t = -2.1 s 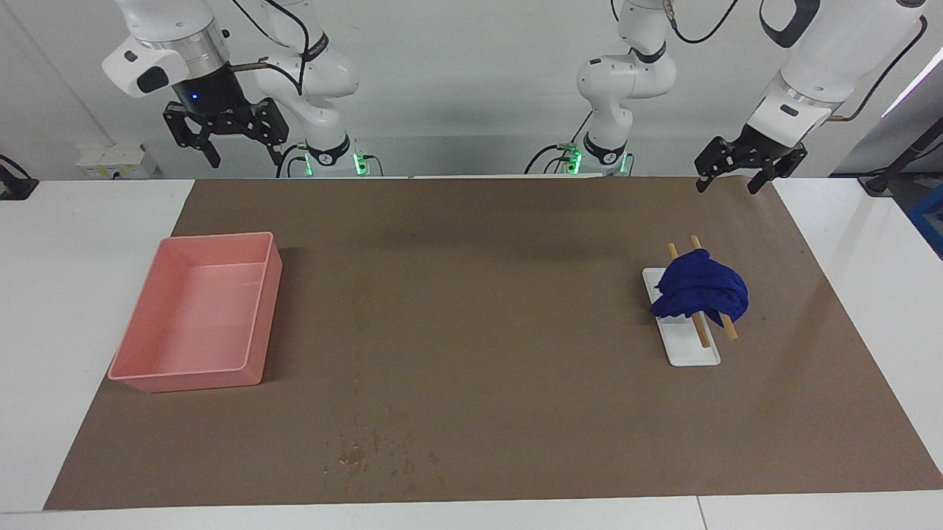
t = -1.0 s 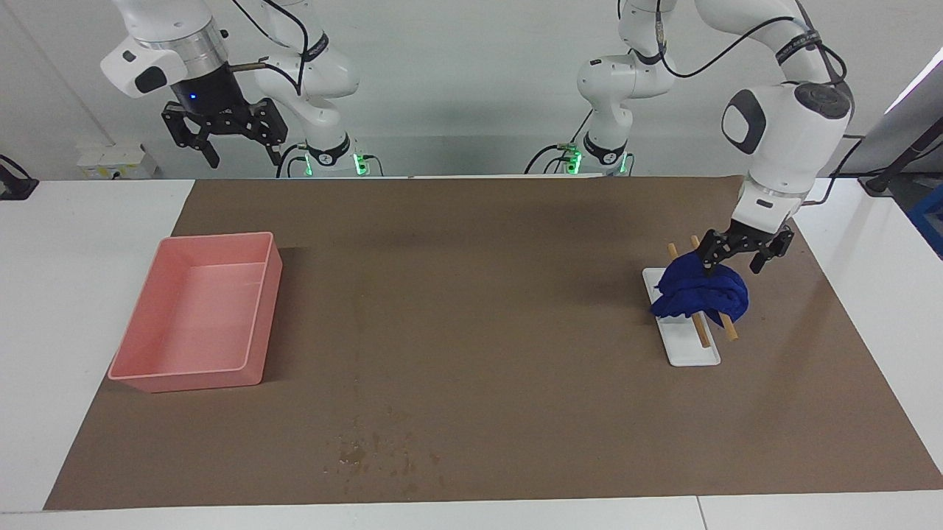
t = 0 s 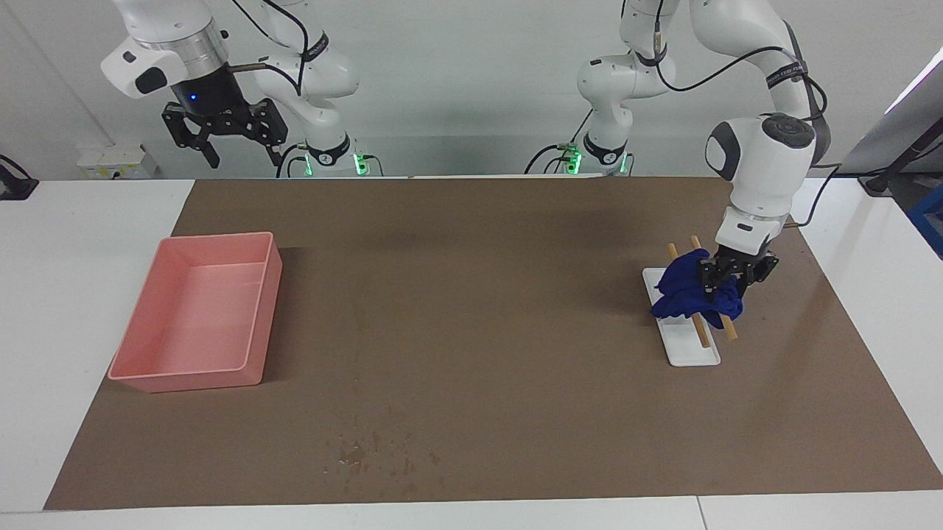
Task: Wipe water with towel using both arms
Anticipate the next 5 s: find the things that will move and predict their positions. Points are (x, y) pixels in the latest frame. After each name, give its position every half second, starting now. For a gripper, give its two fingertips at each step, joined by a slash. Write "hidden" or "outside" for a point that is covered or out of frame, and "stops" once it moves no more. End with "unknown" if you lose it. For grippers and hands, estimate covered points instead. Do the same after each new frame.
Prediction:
dark blue towel: (698, 287) (698, 289) (698, 289) (689, 291) (647, 283) (576, 251) (509, 223) (473, 212) (458, 209) stops
robot's left gripper: (711, 299)/(740, 296) (728, 297)/(735, 296) (731, 296)/(734, 296) (713, 287)/(714, 286) (705, 271)/(704, 269) (614, 234)/(613, 232) (530, 209)/(530, 206) (488, 194)/(487, 192) (468, 186)/(468, 184) (465, 186)/(465, 184) (482, 202)/(479, 187)
robot's right gripper: (218, 164)/(275, 162) (219, 164)/(276, 162) (219, 164)/(276, 162) (232, 164)/(286, 162) (269, 161)/(315, 161) (369, 187)/(396, 194) (433, 192)/(439, 212) (461, 198)/(464, 221) (463, 204)/(468, 223) (467, 215)/(469, 218) (467, 214)/(469, 216)

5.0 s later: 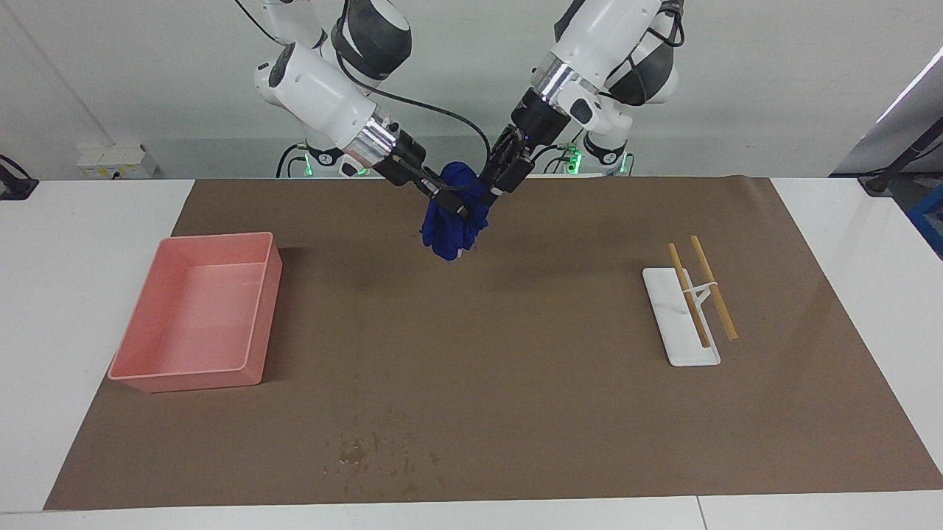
dark blue towel: (455, 212) (418, 218) (381, 238) (373, 260) (363, 284) (365, 293) (362, 311) (361, 321) (351, 335) stops
robot's left gripper: (485, 203)/(482, 188) (564, 232)/(575, 215) (638, 229)/(680, 221) (686, 202)/(737, 202) (684, 206)/(734, 206) (698, 196)/(748, 196) stops
robot's right gripper: (467, 214)/(469, 216) (422, 219)/(427, 219) (378, 230)/(383, 229) (371, 251)/(376, 250) (360, 286)/(365, 284) (367, 313)/(367, 313) (364, 333)/(364, 333) (355, 345)/(355, 345) (347, 359)/(347, 359) (351, 369)/(351, 369) (351, 343)/(351, 343)

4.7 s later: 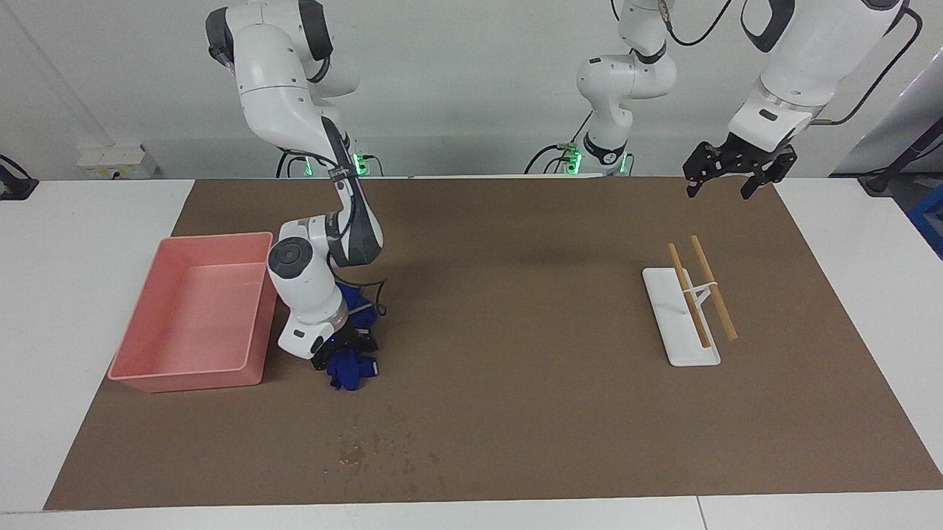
dark blue towel: (351, 343) (349, 327) (351, 296) (314, 259) (228, 257) (207, 271) (227, 303) (236, 319) stops
robot's right gripper: (351, 362)/(351, 362) (355, 322)/(355, 322) (359, 284)/(359, 284) (320, 243)/(320, 243) (222, 237)/(222, 237) (203, 277)/(211, 275) (168, 278)/(216, 263) (154, 222)/(213, 207) (203, 180)/(261, 176) (260, 205)/(314, 195) (270, 203)/(324, 193)

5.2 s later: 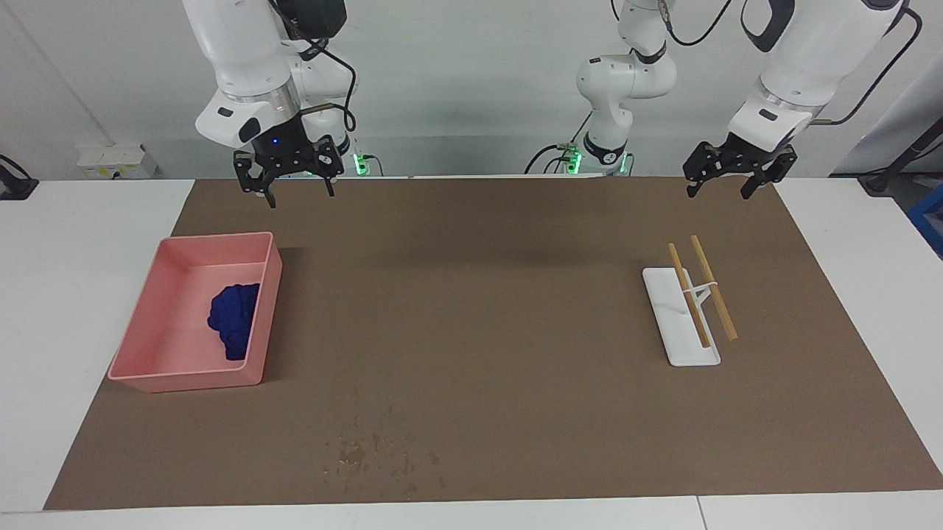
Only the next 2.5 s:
robot's right gripper: (258, 209)/(313, 200) (256, 217)/(310, 210) (256, 215)/(310, 212) (256, 215)/(310, 212) (255, 215)/(309, 212) (230, 216)/(283, 215)

